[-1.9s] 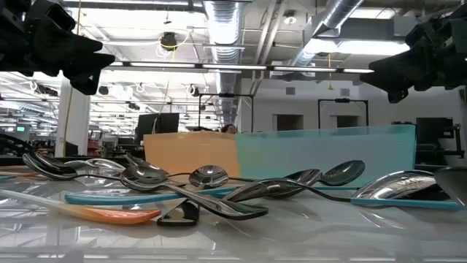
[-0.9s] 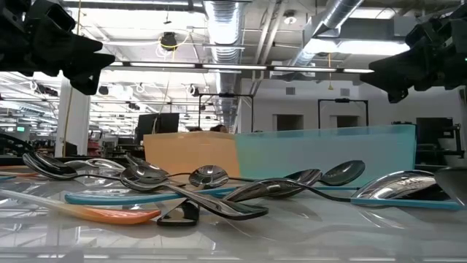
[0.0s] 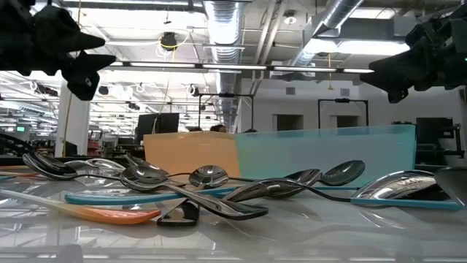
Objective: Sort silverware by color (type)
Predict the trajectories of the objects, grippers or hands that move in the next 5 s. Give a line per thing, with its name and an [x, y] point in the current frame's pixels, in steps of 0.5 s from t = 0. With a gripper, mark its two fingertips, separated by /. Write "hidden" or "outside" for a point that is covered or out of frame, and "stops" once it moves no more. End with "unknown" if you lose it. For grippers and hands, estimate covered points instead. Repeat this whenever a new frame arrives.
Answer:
robot's left gripper: [114, 59]/[104, 45] [122, 57]/[118, 41] [125, 63]/[123, 47] [126, 68]/[125, 54] [117, 12]/outside outside outside outside outside outside outside
robot's right gripper: [369, 71]/[361, 82] [369, 71]/[361, 82] [368, 52]/[360, 71] [366, 30]/[360, 51] outside/[370, 15] outside/[368, 19] [401, 36]/[403, 57] outside outside outside outside

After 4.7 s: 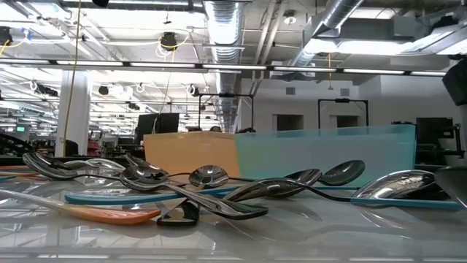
dark-handled spoon: hidden hidden hidden hidden hidden [406, 75] [359, 100] [333, 102] hidden hidden hidden
shiny silver spoon: [407, 187] [406, 186] [399, 184] [393, 184] stops
robot's right gripper: outside outside outside outside outside [410, 66]/[410, 67] [341, 100]/[342, 100] [326, 108]/[326, 108] [331, 152]/[331, 152] [327, 159]/[327, 159] [326, 161]/[326, 161]

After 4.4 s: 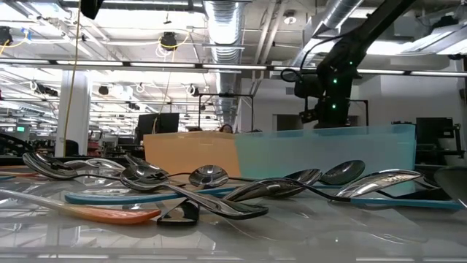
robot's right gripper: [329, 159]/[329, 159] [325, 160]/[325, 159] [321, 159]/[321, 159] [320, 168]/[321, 168] [321, 170]/[323, 170] [322, 169]/[324, 168] [315, 139]/[317, 138] [315, 72]/[316, 75] outside/[368, 4] outside outside/[456, 59]

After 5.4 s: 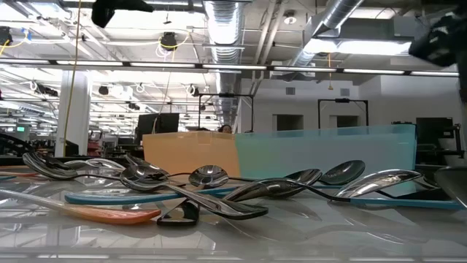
orange-handled spoon: [62, 167] [62, 167] [62, 167] [62, 167] [63, 166] [64, 166] [68, 155] [73, 137] [79, 118] [120, 77] [160, 35]
robot's left gripper: [155, 10]/outside [136, 57]/[135, 43] [85, 126]/[82, 122] [63, 161]/[58, 160] [60, 169]/[54, 169] [52, 179]/[46, 182] [54, 175]/[54, 175] [64, 157]/[64, 157] [87, 120]/[87, 120] [134, 52]/[134, 52] [168, 31]/[168, 30]
robot's right gripper: outside outside outside outside outside outside outside outside outside outside outside/[330, 4]

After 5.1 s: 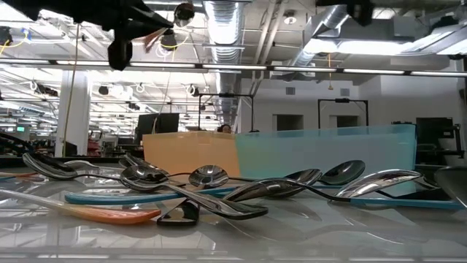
orange-handled spoon: [169, 27] [188, 21] [198, 23] [200, 29] [201, 31] [204, 31] [208, 30] [216, 28] [219, 36] [232, 54] [225, 72]
robot's left gripper: [173, 28]/[173, 28] [194, 20]/[194, 20] [204, 22]/[205, 22] [206, 33]/[206, 32] [206, 33]/[206, 33] [207, 29]/[207, 29] [217, 27]/[217, 26] [222, 25]/[222, 25] [220, 30]/[221, 28] [213, 46]/[217, 34] [163, 27]/[168, 17]
robot's right gripper: outside/[315, 1] outside [224, 0]/[226, 10] [202, 11]/[204, 20] [211, 0]/[213, 14] [209, 2]/[214, 25] [208, 2]/[213, 24] [210, 16]/[212, 24] [213, 24]/[213, 25] [227, 51]/[227, 51] [227, 79]/[227, 79]

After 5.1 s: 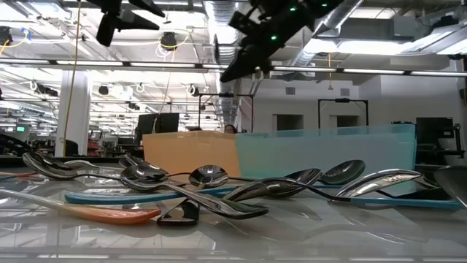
orange-handled spoon: [223, 75] [202, 110] [199, 125] [196, 140] hidden hidden hidden hidden hidden hidden hidden
teal plastic bin: [326, 160] [326, 160] [333, 160] [341, 160] [342, 160] [348, 160] stops
robot's left gripper: [160, 28]/[164, 18] [159, 38]/[164, 29] [156, 44]/[161, 35] [154, 46]/[160, 38] [154, 48]/[159, 40] [153, 48]/[159, 40] [153, 48]/[159, 40] [154, 47]/[160, 39] [158, 42]/[161, 32] [152, 34]/[148, 20] [150, 52]/[146, 36]
robot's right gripper: [221, 82]/[221, 82] [200, 115]/[200, 115] [204, 147]/[204, 147] [202, 153]/[202, 153] [207, 158]/[206, 157] [213, 164]/[212, 164] [214, 166]/[210, 163] [204, 122]/[201, 119] [239, 26]/[237, 26] outside outside

